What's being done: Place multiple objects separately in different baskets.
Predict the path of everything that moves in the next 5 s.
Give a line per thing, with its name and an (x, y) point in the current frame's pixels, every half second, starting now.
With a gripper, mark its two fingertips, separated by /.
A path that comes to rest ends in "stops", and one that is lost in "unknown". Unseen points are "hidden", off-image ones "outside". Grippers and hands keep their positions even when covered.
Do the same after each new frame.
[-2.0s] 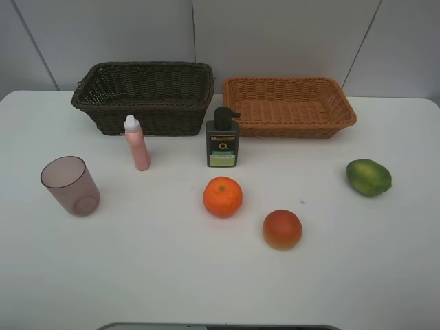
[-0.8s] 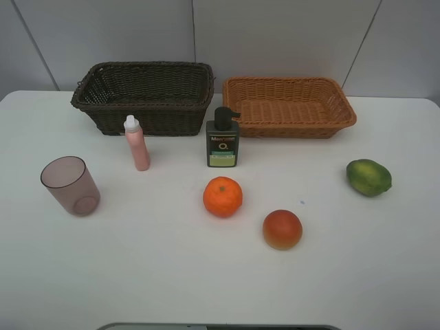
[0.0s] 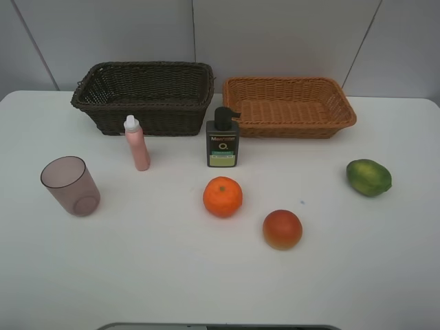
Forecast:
black robot gripper: outside outside (421, 168)/(439, 162) (393, 169)/(415, 162) (362, 172)/(387, 163) (358, 179)/(383, 169) (354, 187)/(380, 174) (349, 193)/(377, 179) (349, 195)/(376, 180) stops

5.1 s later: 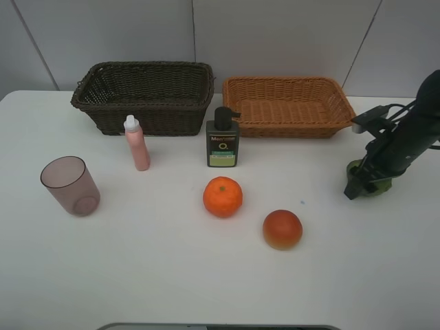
green mango: (369, 177) (367, 179) (369, 175) (363, 160) (335, 121) (318, 67) (298, 62) (293, 84) (292, 101) (290, 105) (293, 102)
black robot gripper: (348, 197)/(375, 181) (350, 195)/(373, 176) (351, 192)/(375, 173) (344, 177)/(371, 158) (313, 135)/(347, 120) (292, 74)/(337, 65) (276, 69)/(318, 62) (276, 89)/(311, 85) (276, 105)/(308, 102) (274, 102)/(314, 100) (278, 95)/(321, 91)

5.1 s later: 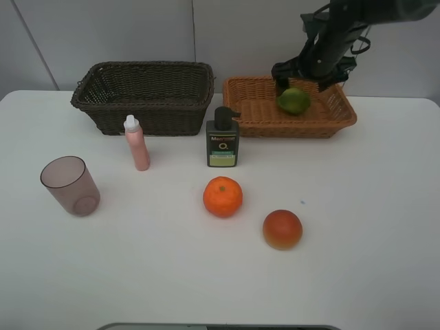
red-yellow peach: (283, 229) (283, 229) (283, 229) (283, 229) (283, 229) (283, 229) (283, 229) (283, 229) (283, 229) (283, 229) (277, 213)
black robot gripper: (279, 94)/(322, 90) (284, 126)/(331, 115) (284, 188)/(319, 181) (291, 241)/(315, 235) (301, 260)/(323, 252) (293, 260)/(316, 256) (284, 259)/(306, 252) (280, 258)/(302, 249) (280, 255)/(300, 242) (280, 251)/(298, 236) (275, 235)/(293, 218)

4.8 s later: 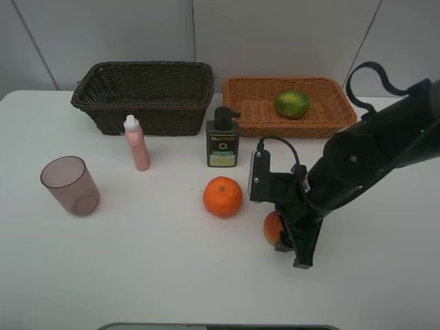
red-yellow peach: (283, 228) (273, 189) (282, 123) (314, 95) (325, 97) (320, 103) (322, 106) (324, 109) stops
black robot gripper: (280, 250)/(298, 233) (269, 210)/(289, 194) (270, 138)/(298, 127) (296, 102)/(332, 93) (308, 101)/(341, 96) (302, 104)/(335, 98) (297, 100)/(338, 94) (287, 102)/(335, 95) (242, 144)/(296, 132) (208, 169)/(269, 156) (200, 187)/(261, 177)

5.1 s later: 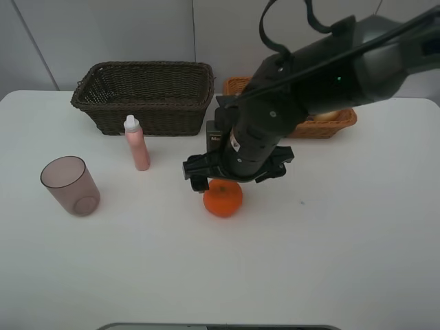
orange: (223, 197) (223, 197) (223, 197) (223, 197) (224, 197) (225, 197) (225, 197) (230, 177) (251, 139) (273, 100) (263, 84)
black robot gripper: (199, 190)/(260, 181) (192, 190)/(253, 185) (190, 196)/(251, 190) (191, 201)/(251, 196) (195, 202)/(249, 197) (200, 203)/(247, 199) (200, 203)/(247, 199) (205, 185)/(253, 175) (228, 147)/(273, 134) (252, 110)/(292, 93) (244, 92)/(280, 78)

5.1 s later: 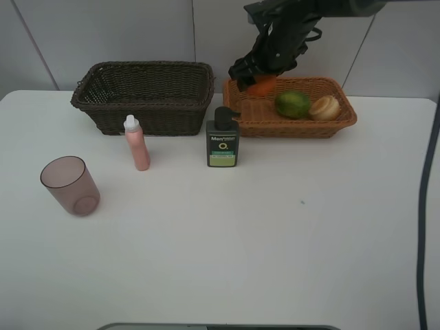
orange: (261, 82) (261, 89) (258, 99) (250, 101) (251, 103) stops
black robot gripper: (242, 90)/(277, 77) (245, 95)/(277, 84) (243, 103)/(277, 91) (240, 99)/(275, 85) (243, 100)/(272, 85) (247, 101)/(269, 85) (240, 115)/(259, 99) (229, 133)/(246, 118) (222, 144)/(238, 129) (220, 147)/(234, 132) (217, 150)/(231, 134)

